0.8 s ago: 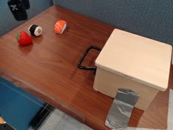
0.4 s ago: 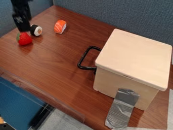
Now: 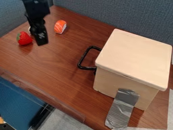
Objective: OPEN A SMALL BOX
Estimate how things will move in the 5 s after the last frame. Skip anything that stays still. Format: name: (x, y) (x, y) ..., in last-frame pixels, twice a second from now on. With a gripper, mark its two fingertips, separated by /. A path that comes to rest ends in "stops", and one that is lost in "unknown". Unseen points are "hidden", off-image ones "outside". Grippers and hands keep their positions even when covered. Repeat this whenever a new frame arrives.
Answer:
wooden drawer with red front and black handle: (125, 72) (125, 72) (125, 72) (125, 72) (125, 72) (125, 72) (125, 72) (118, 69) (107, 65) (97, 61) (94, 59)
black robot gripper: (43, 45)/(35, 34) (62, 55)/(48, 43) (77, 58)/(61, 50) (86, 60)/(69, 51) (91, 58)/(75, 49) (89, 60)/(77, 54) (86, 62)/(80, 59) (79, 60)/(74, 57) (68, 54)/(63, 52) (60, 51)/(55, 48) (57, 50)/(52, 47)

